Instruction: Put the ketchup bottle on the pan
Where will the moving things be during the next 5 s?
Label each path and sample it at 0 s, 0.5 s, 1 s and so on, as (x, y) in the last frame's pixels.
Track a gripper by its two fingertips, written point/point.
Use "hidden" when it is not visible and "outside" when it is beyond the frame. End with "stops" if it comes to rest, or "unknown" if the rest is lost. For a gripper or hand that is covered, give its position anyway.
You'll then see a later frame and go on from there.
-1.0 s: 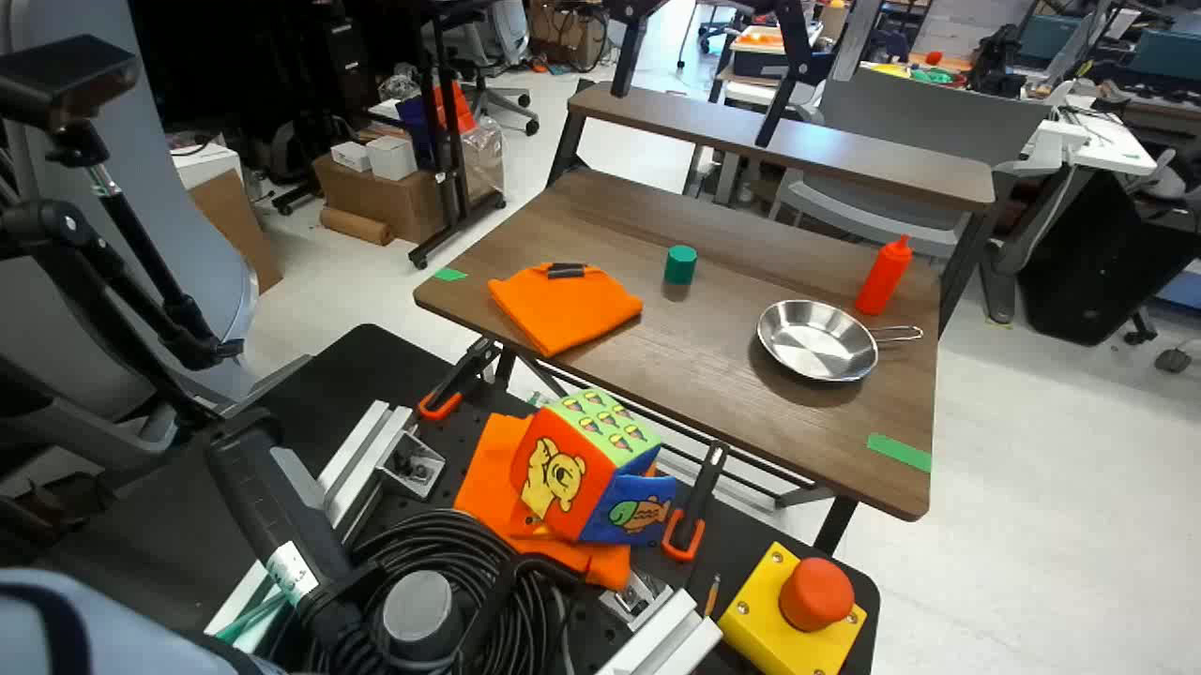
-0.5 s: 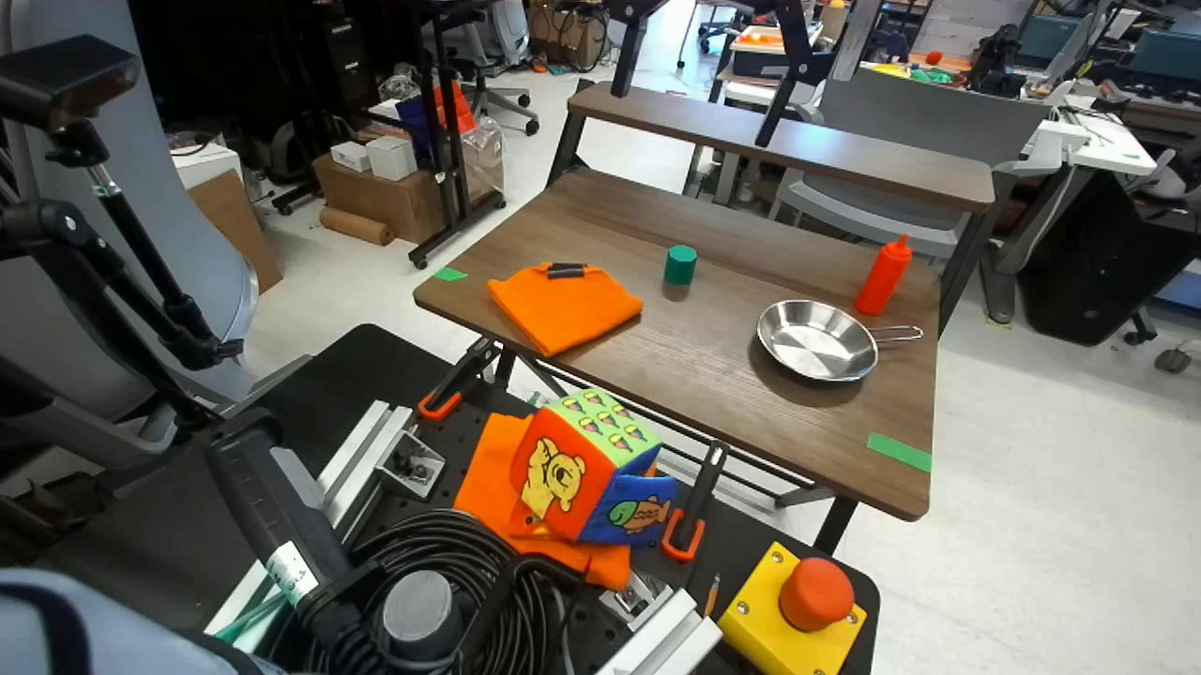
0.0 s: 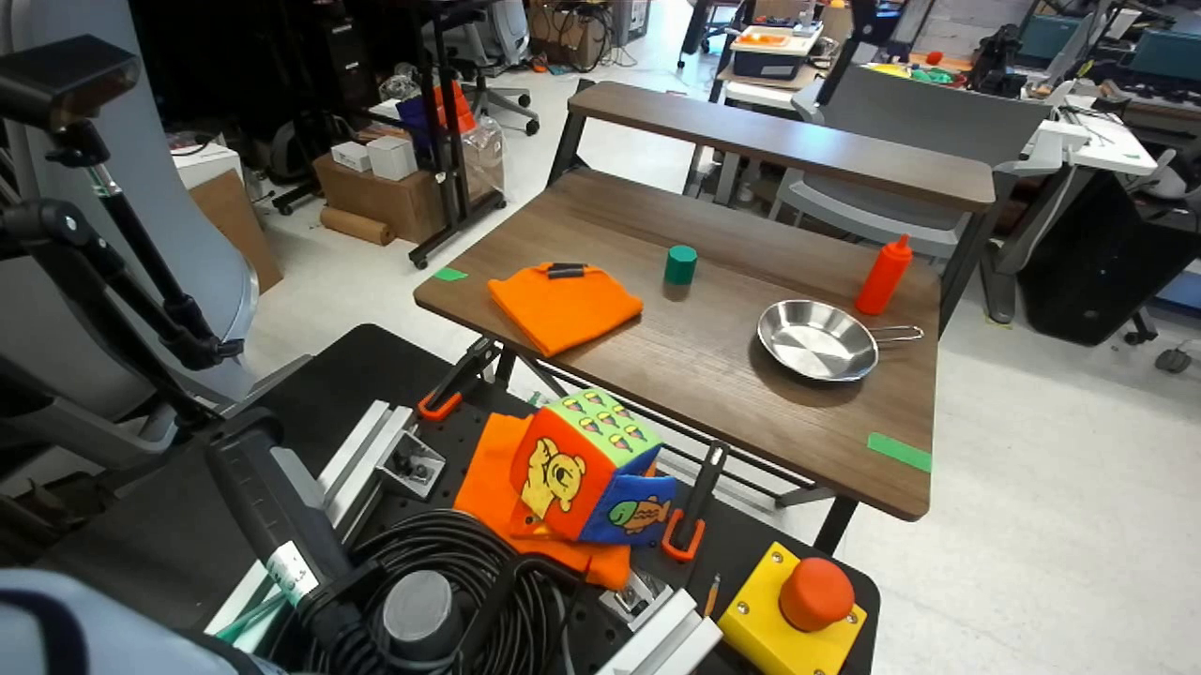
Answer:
red ketchup bottle: (882, 277) (882, 277) (882, 277) (882, 277) (882, 277) (882, 277) (884, 274) (881, 253) (867, 220) (834, 240) (799, 290)
gripper: (823, 101)/(702, 57) (975, 120)/(877, 73) (991, 188)/(906, 148) (980, 223)/(900, 190) (962, 254)/(885, 225) (937, 268)/(865, 242) (904, 275)/(870, 263) (918, 228)/(887, 218) (904, 175)/(870, 166) (860, 235)/(826, 224) (817, 293)/(785, 280)

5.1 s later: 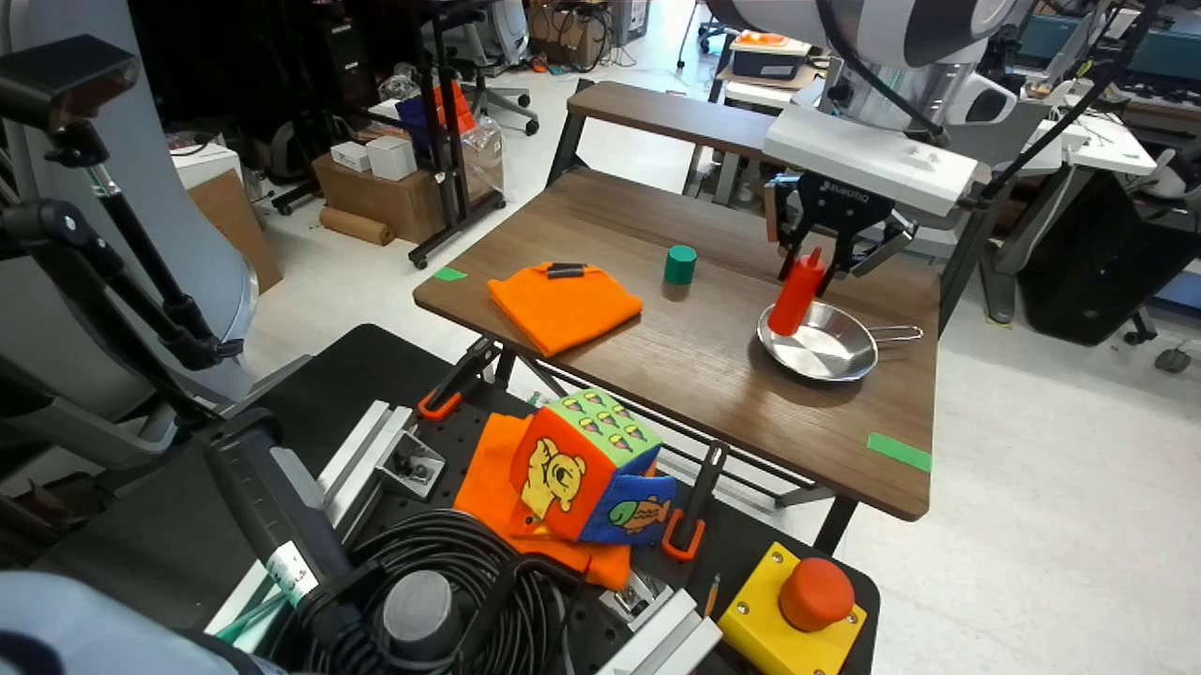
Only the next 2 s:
red ketchup bottle: (796, 294) (813, 296) (831, 319) (830, 330) (829, 332)
gripper: (817, 293)/(785, 280) (830, 293)/(799, 279) (851, 318)/(820, 303) (857, 325)/(817, 306) (902, 266)/(823, 233)

